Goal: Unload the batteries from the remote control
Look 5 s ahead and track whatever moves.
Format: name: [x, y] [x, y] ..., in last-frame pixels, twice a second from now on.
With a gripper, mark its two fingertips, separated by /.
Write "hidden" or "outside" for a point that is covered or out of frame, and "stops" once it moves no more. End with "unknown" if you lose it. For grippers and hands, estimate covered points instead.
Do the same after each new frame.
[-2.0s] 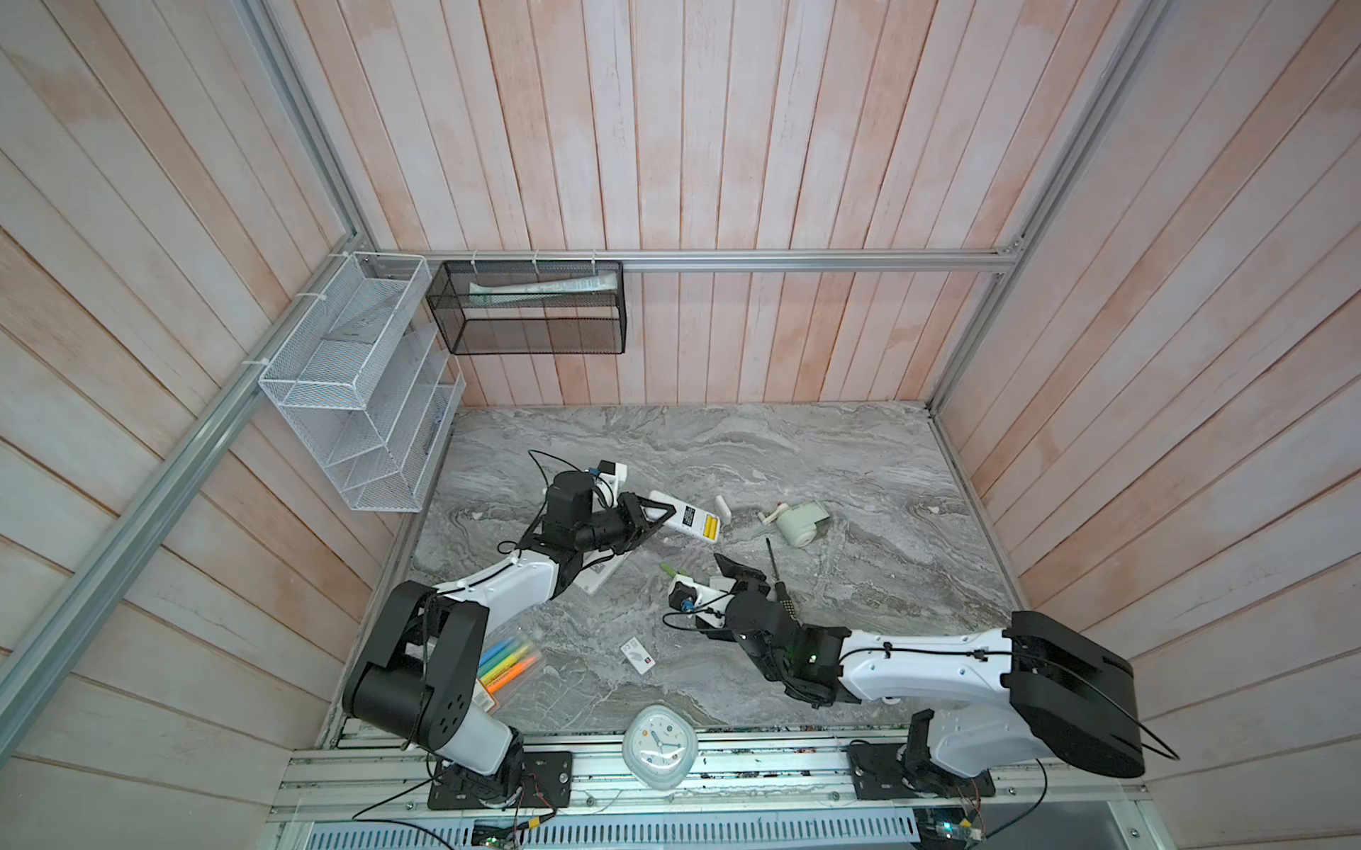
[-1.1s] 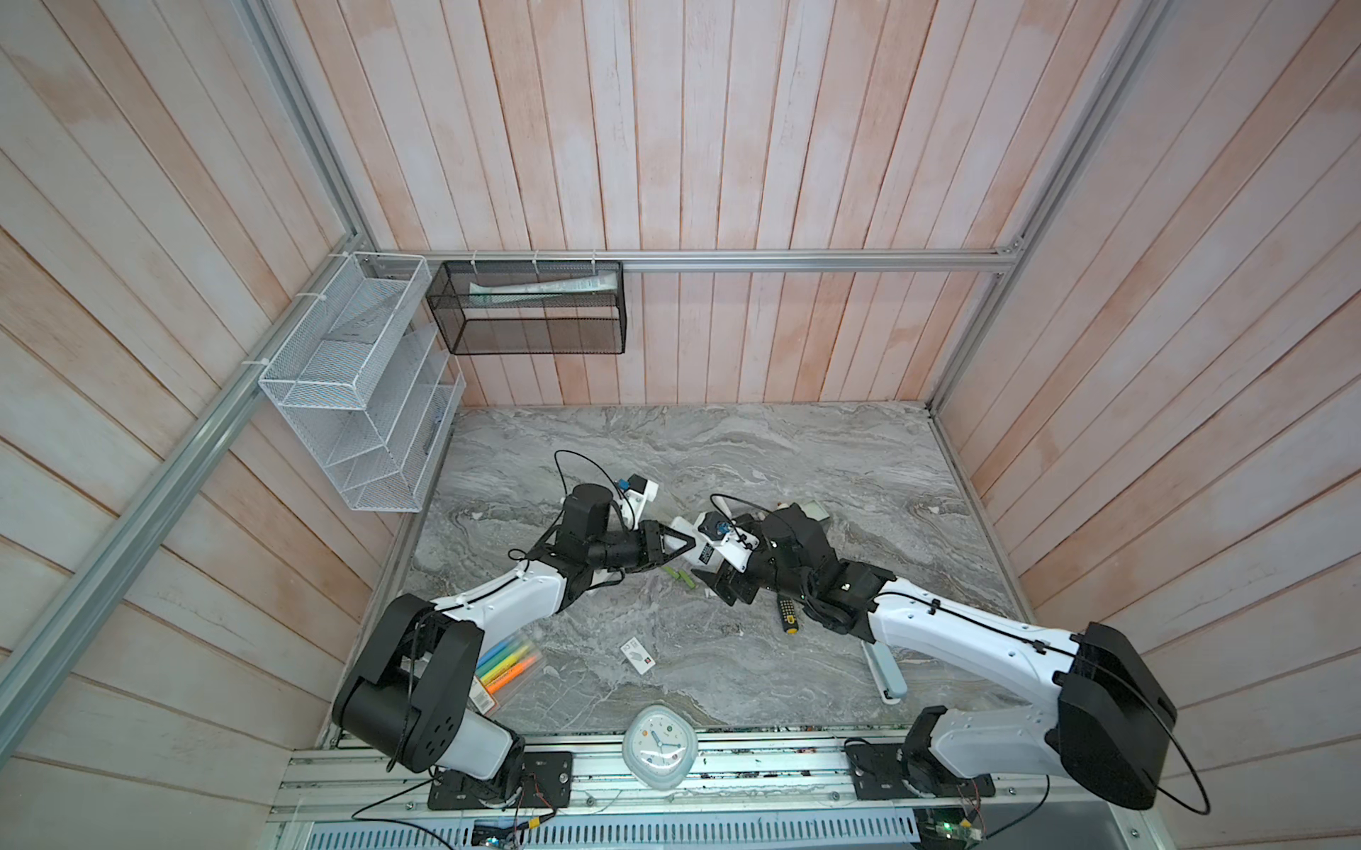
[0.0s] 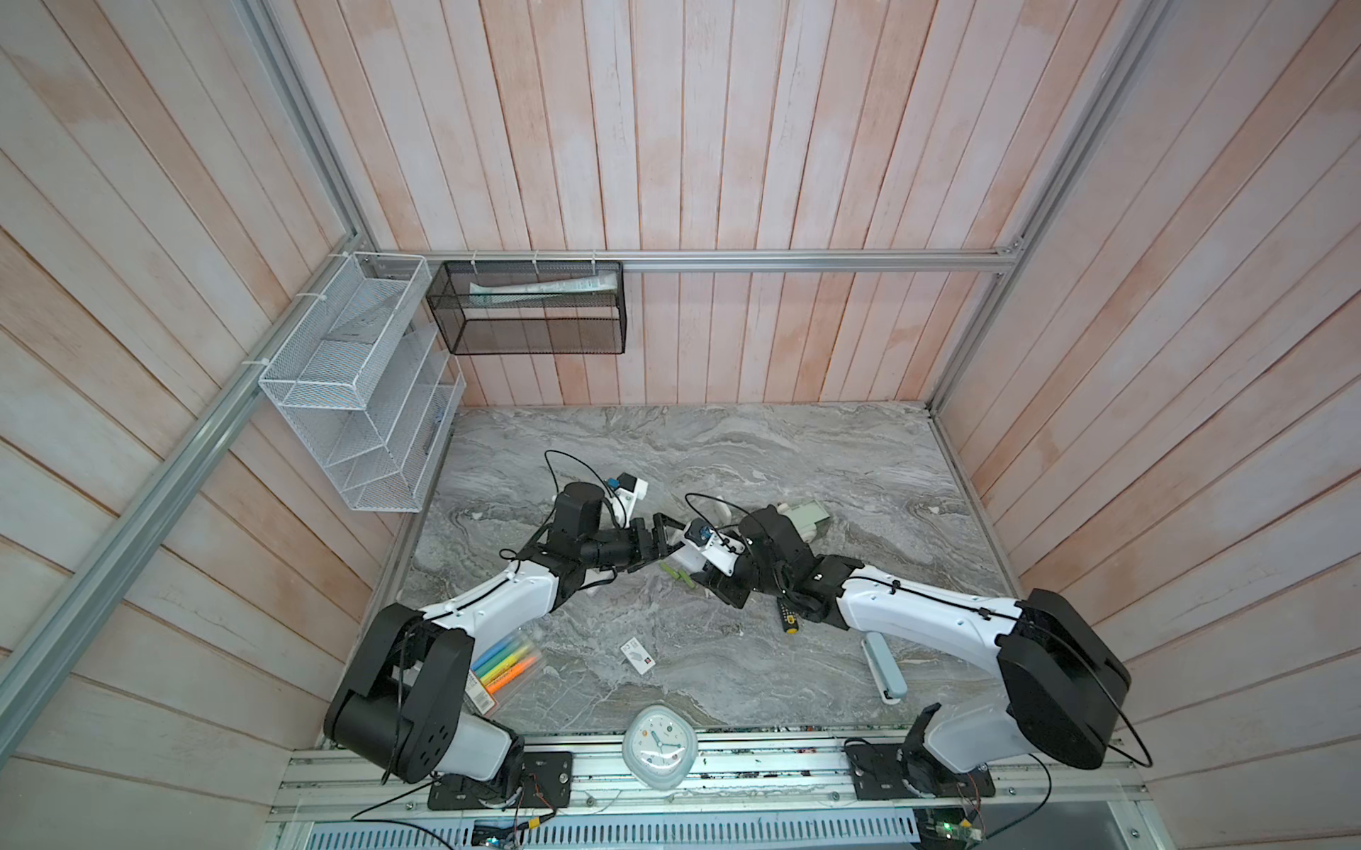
white remote control with yellow batteries: [702, 555] [698, 596] [693, 620] [686, 619] [685, 618] [685, 618] [685, 618] [685, 618] [685, 618] [686, 619] [701, 624]
left gripper: [685, 525]/[683, 546] [666, 522]/[661, 537] [655, 521]/[649, 531] [653, 521]/[649, 531] [653, 521]/[647, 531] [653, 521]/[646, 531] [654, 522]/[648, 533] [657, 528]/[651, 541] stops
right gripper: [706, 555]/[693, 576] [703, 588]/[691, 613] [699, 608]/[686, 635] [692, 606]/[680, 634] [691, 606]/[678, 633] [704, 596]/[691, 619] [755, 571]/[737, 583] [747, 581]/[730, 597] [713, 605]/[699, 631] [703, 611]/[690, 640] [721, 621]/[703, 645]

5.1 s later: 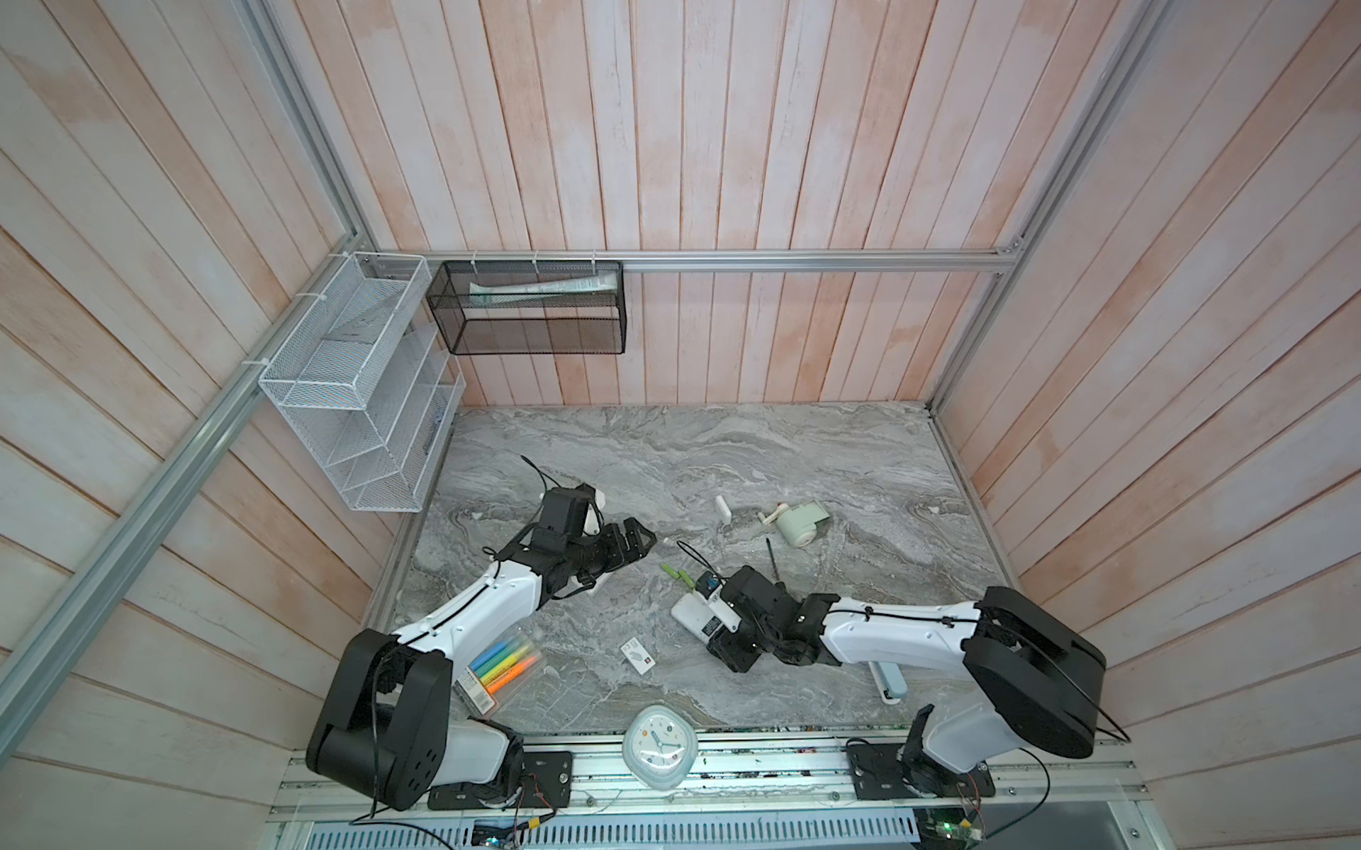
screwdriver with black and yellow handle: [780, 589] [780, 589] [780, 589] [780, 589] [780, 589] [780, 588] [779, 586] [778, 584] [757, 580] [737, 580] [729, 580]
left gripper: [657, 533]/[651, 546] [659, 533]/[652, 546] [659, 533]/[653, 546] [659, 533]/[653, 546] [660, 532]/[654, 545] [663, 530]/[656, 543] [666, 528]/[660, 540] [670, 525]/[663, 538] [693, 517]/[688, 530] [719, 519]/[713, 532] [720, 522]/[714, 533]
right gripper: [725, 623]/[706, 646] [728, 623]/[706, 639] [727, 625]/[702, 642] [720, 643]/[694, 647] [762, 615]/[736, 615] [791, 594]/[767, 595] [790, 597]/[770, 599] [789, 599]/[774, 603] [771, 596]/[757, 603] [755, 595]/[743, 605] [746, 595]/[733, 606]

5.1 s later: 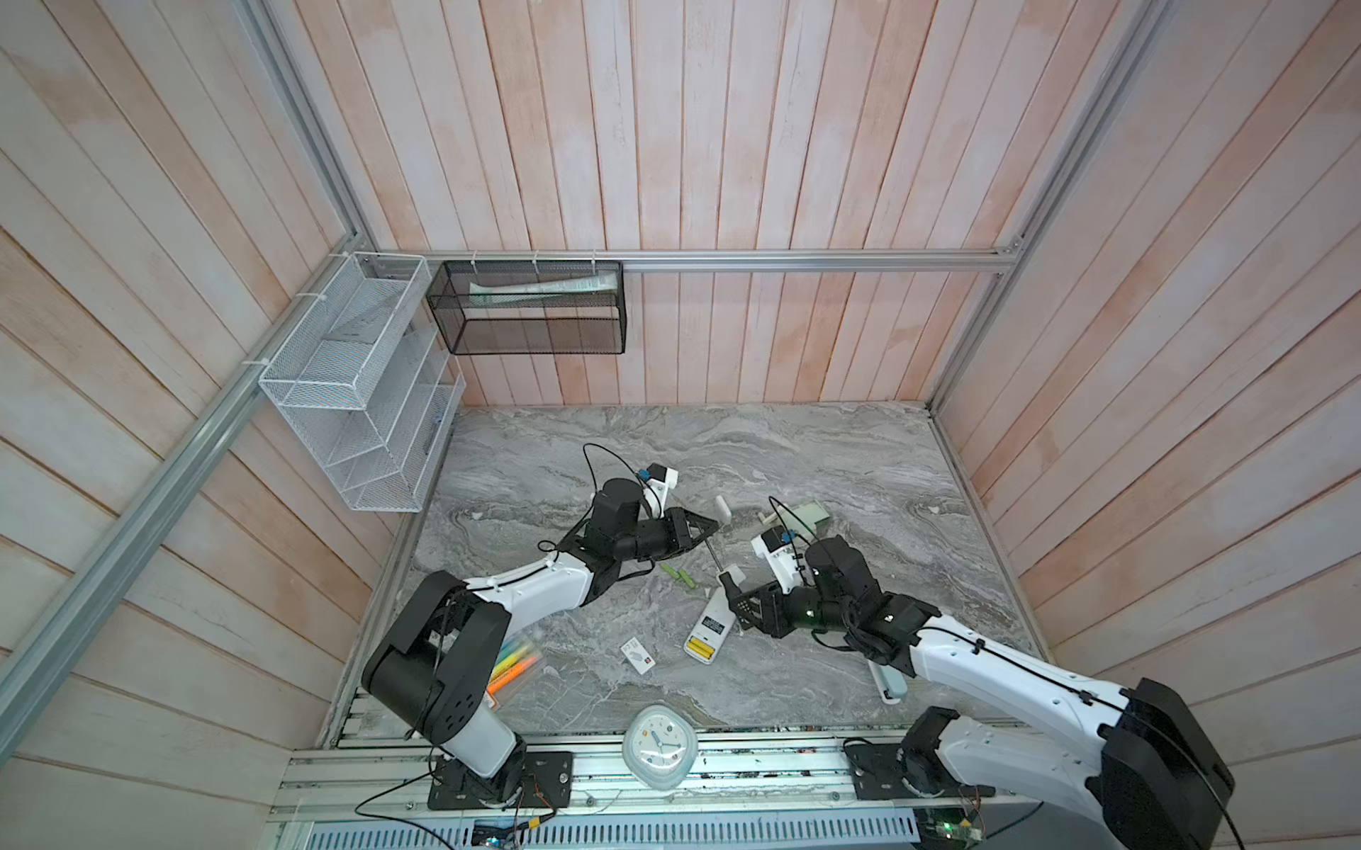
screwdriver with black and yellow handle: [727, 580] [727, 580] [727, 576] [726, 567] [725, 565] [727, 565] [722, 579] [726, 591] [768, 572] [795, 555] [802, 552]
left gripper: [719, 523]/[712, 533] [719, 523]/[712, 533] [707, 518]/[702, 529] [700, 512]/[696, 522] [700, 510]/[695, 521] [700, 510]/[695, 521] [710, 503]/[704, 516] [704, 508]/[701, 523] [712, 538]/[706, 563] [749, 623]/[715, 625] [744, 635]/[704, 627]
right gripper: [744, 595]/[732, 606] [744, 595]/[732, 606] [740, 590]/[725, 603] [741, 582]/[728, 593] [742, 580]/[729, 589] [744, 578]/[731, 589] [741, 588]/[730, 597] [747, 599]/[736, 608] [783, 586]/[772, 595] [808, 572]/[795, 578] [812, 567]/[800, 574]

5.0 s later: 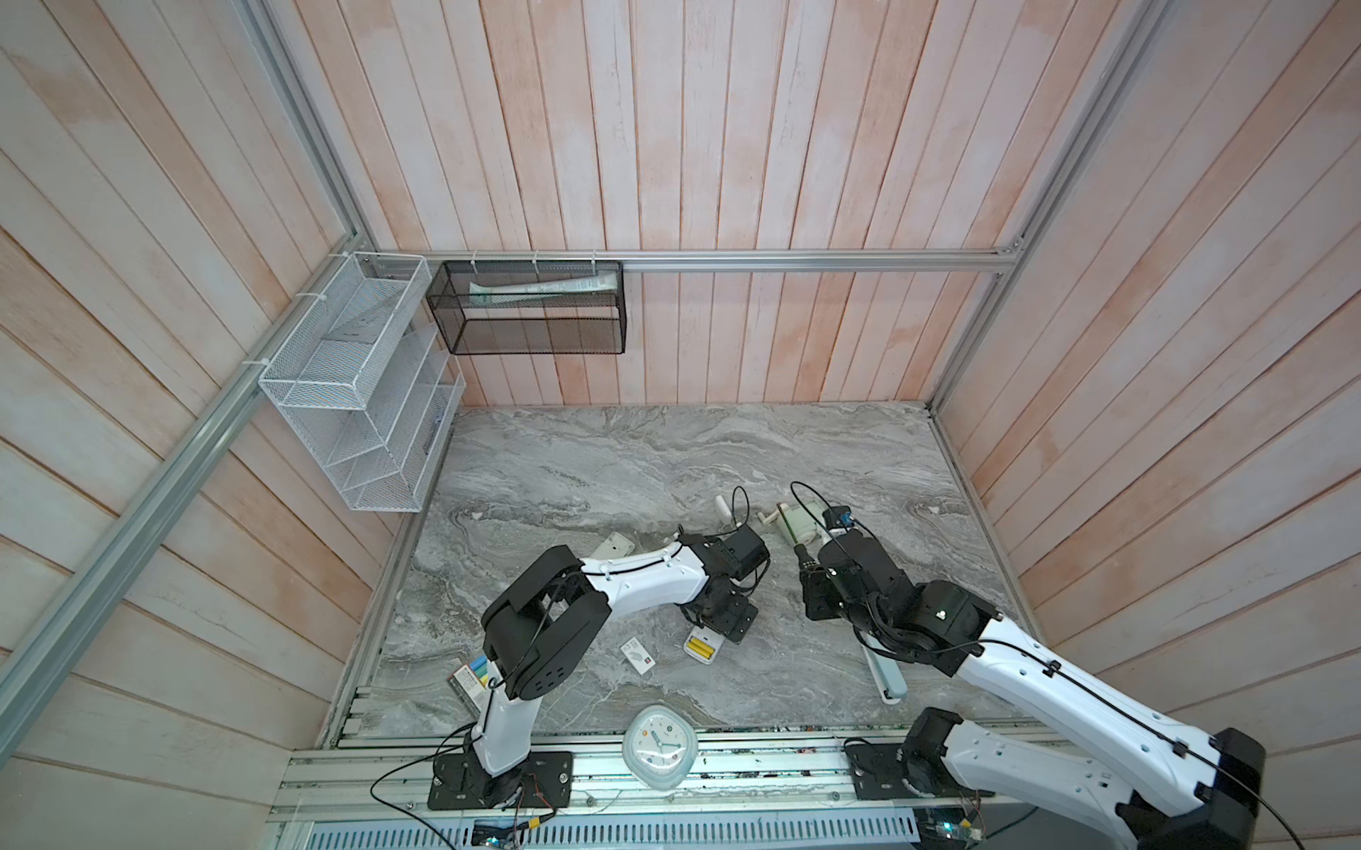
white remote control with yellow batteries: [712, 625] [710, 623] [694, 604] [656, 587] [636, 580] stops
screwdriver with black and yellow handle: [802, 552] [800, 550] [800, 549] [792, 551] [782, 554] [766, 558] [727, 582] [705, 601] [689, 613] stops
left gripper: [744, 635]/[704, 627] [729, 631]/[695, 618] [713, 613]/[679, 600] [675, 594]/[640, 586] [655, 586]/[619, 582] [658, 586]/[619, 580] stops
right gripper: [812, 567]/[800, 574] [812, 567]/[800, 574] [812, 564]/[798, 571] [806, 564]/[791, 571] [798, 567]/[784, 574] [785, 571]/[772, 580] [754, 591]/[744, 602] [729, 606]/[722, 618] [713, 615]/[706, 629] stops

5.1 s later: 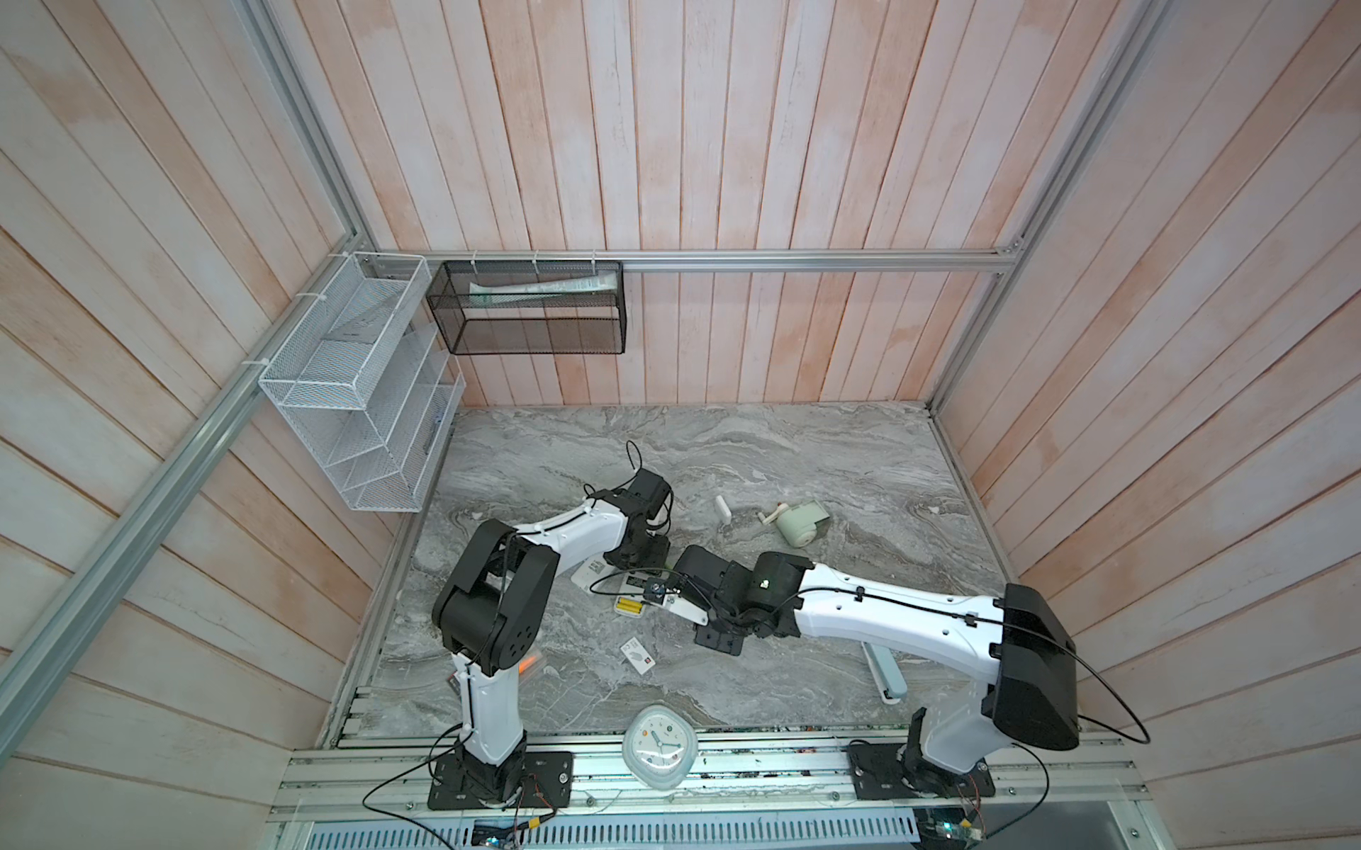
right gripper: [704, 612]/[695, 627] [704, 612]/[695, 627] [698, 610]/[689, 625] [703, 619]/[694, 634] [709, 632]/[702, 646] stops

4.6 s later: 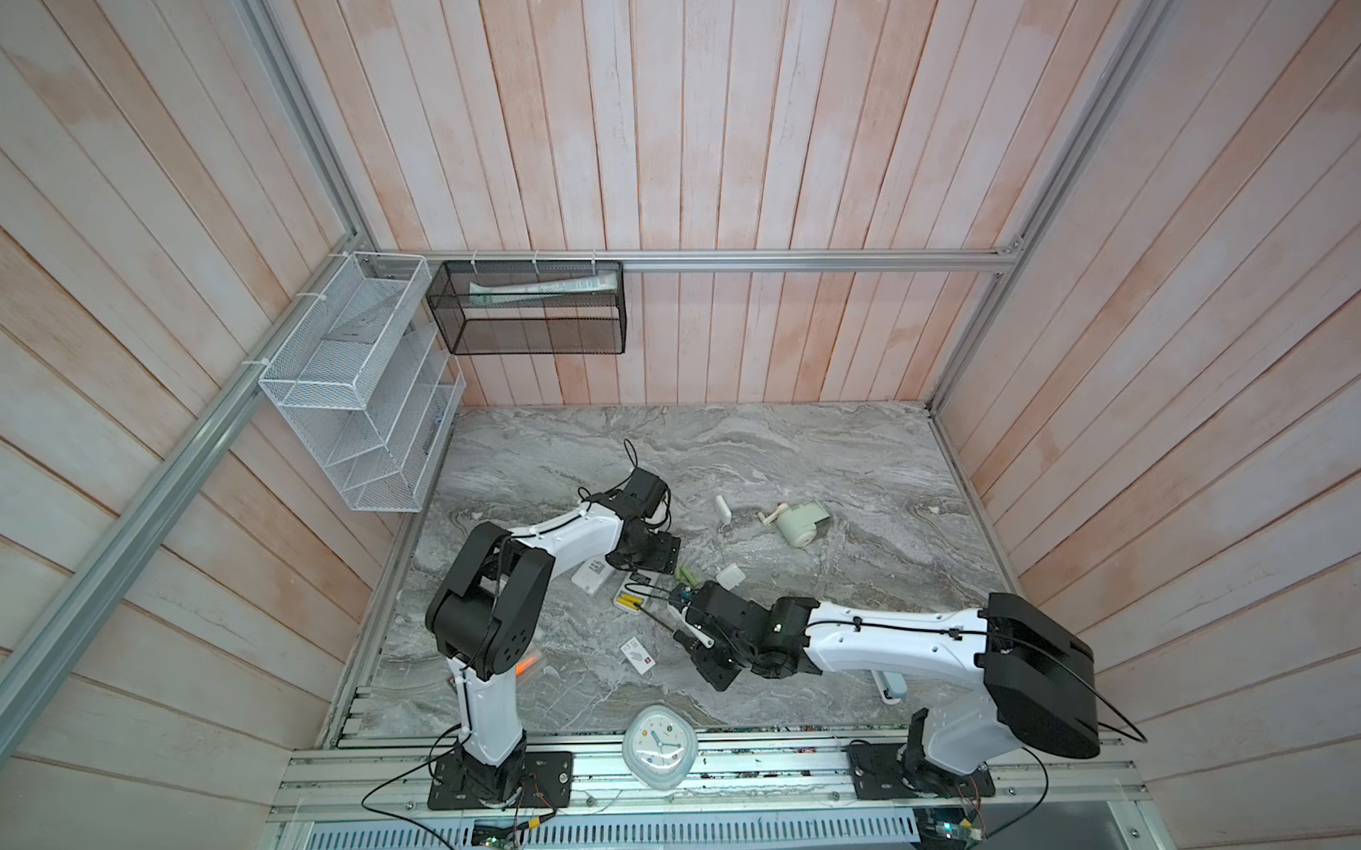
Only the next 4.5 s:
screwdriver with black and yellow handle: [678, 635] [689, 635] [683, 629] [671, 631] [668, 631] [683, 631] [700, 631] [714, 632] stops
left gripper: [670, 574]/[625, 567] [670, 578]/[625, 572] [666, 578]/[623, 572] [662, 578]/[633, 588] [663, 572]/[650, 601] [677, 565]/[666, 596] [691, 558]/[682, 591] [685, 546]/[677, 577] [676, 534]/[668, 563] [681, 528]/[672, 555]
right gripper: [700, 644]/[691, 654] [710, 642]/[702, 652] [704, 640]/[696, 650] [692, 640]/[684, 650] [689, 640]/[681, 650] [704, 640]/[695, 650] [720, 640]/[710, 650] [732, 641]/[721, 651] stops

